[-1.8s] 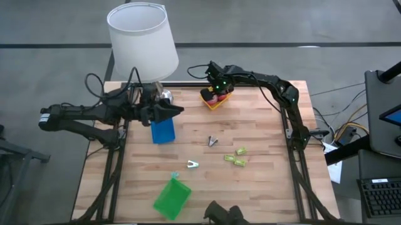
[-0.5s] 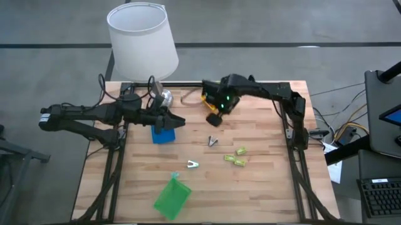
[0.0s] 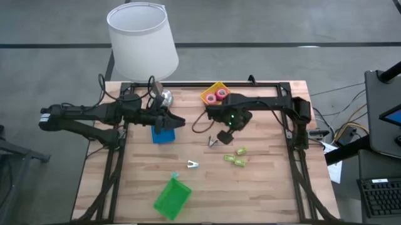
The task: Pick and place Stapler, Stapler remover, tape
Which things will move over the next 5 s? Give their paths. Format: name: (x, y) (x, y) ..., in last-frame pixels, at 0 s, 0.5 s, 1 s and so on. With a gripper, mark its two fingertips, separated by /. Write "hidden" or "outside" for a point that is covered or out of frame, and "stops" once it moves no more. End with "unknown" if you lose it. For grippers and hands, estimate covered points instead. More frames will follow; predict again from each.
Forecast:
small green stapler: (241, 151) hidden (241, 151) (241, 151) (241, 151) (241, 151) hidden hidden hidden (197, 129) (197, 130)
robot's left gripper: (185, 120)/(185, 123) (185, 121)/(185, 124) (185, 122)/(185, 124) (185, 120)/(185, 123) (185, 120)/(185, 123) (185, 122)/(185, 124) (185, 121)/(185, 124) (185, 120)/(185, 123) (183, 123)/(185, 126) (185, 123)/(184, 131) (191, 124)/(191, 133)
robot's right gripper: (232, 142)/(241, 131) (246, 151)/(246, 138) (247, 154)/(245, 141) (244, 152)/(242, 144) (239, 153)/(236, 146) (240, 155)/(234, 146) (240, 155)/(235, 149) (238, 152)/(237, 149) (215, 142)/(215, 138) (201, 132)/(202, 127) (198, 135)/(199, 131)

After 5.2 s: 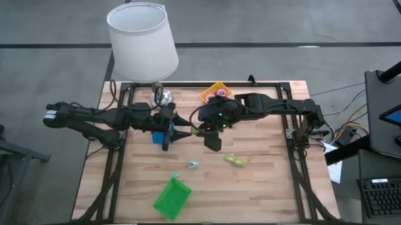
small green stapler: (196, 131) (196, 131) (196, 131) (189, 133) (176, 134) (166, 134) (160, 133) (162, 132) (161, 133) (160, 136) (159, 138)
robot's left gripper: (192, 124)/(192, 133) (194, 125)/(194, 134) (194, 127)/(194, 132) (187, 129)/(187, 133) (173, 130)/(174, 134) (163, 131)/(164, 135) (158, 131)/(160, 135) (162, 129)/(164, 132) (163, 131)/(165, 135) (164, 133)/(166, 137) (160, 136)/(164, 143)
robot's right gripper: (198, 135)/(198, 131) (198, 135)/(198, 131) (198, 135)/(198, 130) (200, 137)/(201, 129) (198, 130)/(200, 122) (193, 128)/(195, 120) (193, 128)/(196, 120) (189, 128)/(191, 120) stops

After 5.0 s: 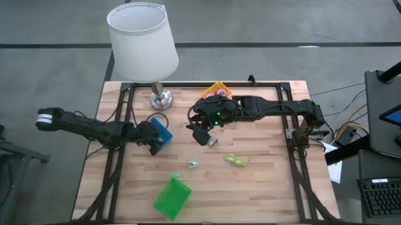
small green stapler: (239, 162) (239, 162) (239, 162) hidden hidden hidden hidden (209, 149) (195, 139) (188, 136) (187, 136)
robot's left gripper: (160, 136)/(164, 143) (164, 128)/(169, 137) (168, 126)/(172, 134) (169, 126)/(173, 134) (170, 126)/(174, 134) (170, 126)/(174, 134) (174, 126)/(176, 134) (177, 127)/(178, 135) (182, 127)/(181, 136) (187, 131)/(185, 141) (187, 133)/(186, 139)
robot's right gripper: (187, 127)/(189, 121) (190, 128)/(193, 122) (225, 159)/(227, 152) (238, 167)/(239, 159) (239, 168)/(240, 160) (241, 168)/(242, 163) (240, 169)/(241, 166) (214, 160)/(214, 156) (194, 142)/(195, 138) (188, 140)/(189, 136) (189, 141)/(190, 137)

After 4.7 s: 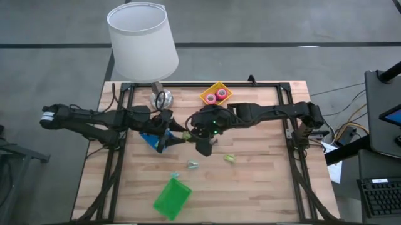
small green stapler: (187, 136) (188, 136) (188, 137) (188, 137) (177, 136) (166, 135) (161, 135) (164, 138) stops
robot's left gripper: (187, 131)/(186, 140) (187, 134)/(186, 138) (187, 134)/(186, 138) (184, 134)/(184, 138) (166, 127)/(168, 130) (158, 134)/(162, 135) (159, 133)/(162, 135) (159, 139)/(165, 142) (166, 134)/(171, 138) (169, 127)/(173, 132) (170, 127)/(174, 133)
robot's right gripper: (188, 140)/(189, 136) (189, 141)/(190, 137) (189, 141)/(190, 136) (194, 143)/(195, 135) (201, 142)/(201, 133) (204, 137)/(204, 128) (202, 135)/(203, 126) (202, 135)/(203, 126) (217, 147)/(219, 139) (230, 162)/(231, 155) (232, 164)/(233, 157)

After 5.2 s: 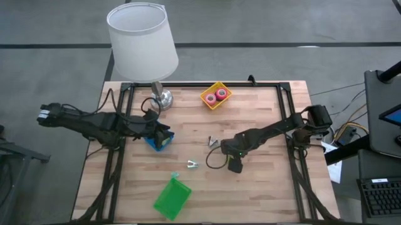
small green stapler: (229, 158) hidden hidden hidden (187, 129) (186, 129) (186, 129) (186, 129) (184, 131) (166, 131) (155, 130)
robot's left gripper: (170, 128)/(174, 133) (171, 129)/(176, 134) (176, 129)/(179, 135) (179, 129)/(180, 138) (181, 124)/(181, 134) (184, 124)/(185, 134) (186, 125)/(187, 135) (186, 126)/(186, 133) (183, 127)/(183, 132) (164, 129)/(166, 133) (152, 130)/(155, 133)
robot's right gripper: (232, 165)/(233, 157) (231, 162)/(233, 155) (222, 162)/(223, 158) (199, 148)/(200, 143) (190, 134)/(191, 129) (189, 134)/(190, 130) (190, 134)/(190, 130) (190, 134)/(190, 130) (191, 136)/(193, 129) (194, 139)/(196, 128) (194, 138)/(196, 128)

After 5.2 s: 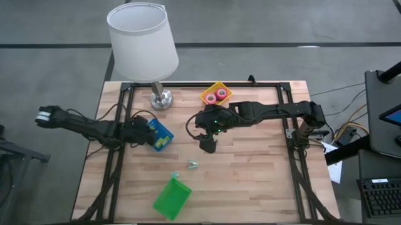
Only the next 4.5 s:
small green stapler: (153, 130) (152, 133) hidden (152, 139) stops
robot's left gripper: (152, 127)/(155, 130) (151, 132)/(156, 135) (153, 133)/(160, 138) (162, 126)/(168, 131) (167, 121)/(172, 127) stops
robot's right gripper: (194, 138)/(196, 128) (194, 138)/(196, 128) (194, 134)/(196, 124) (201, 139)/(203, 131) (211, 143)/(217, 141) (212, 139)/(217, 139) (213, 143)/(218, 143) (215, 143)/(219, 144) (217, 144)/(219, 144) (218, 144)/(218, 144)

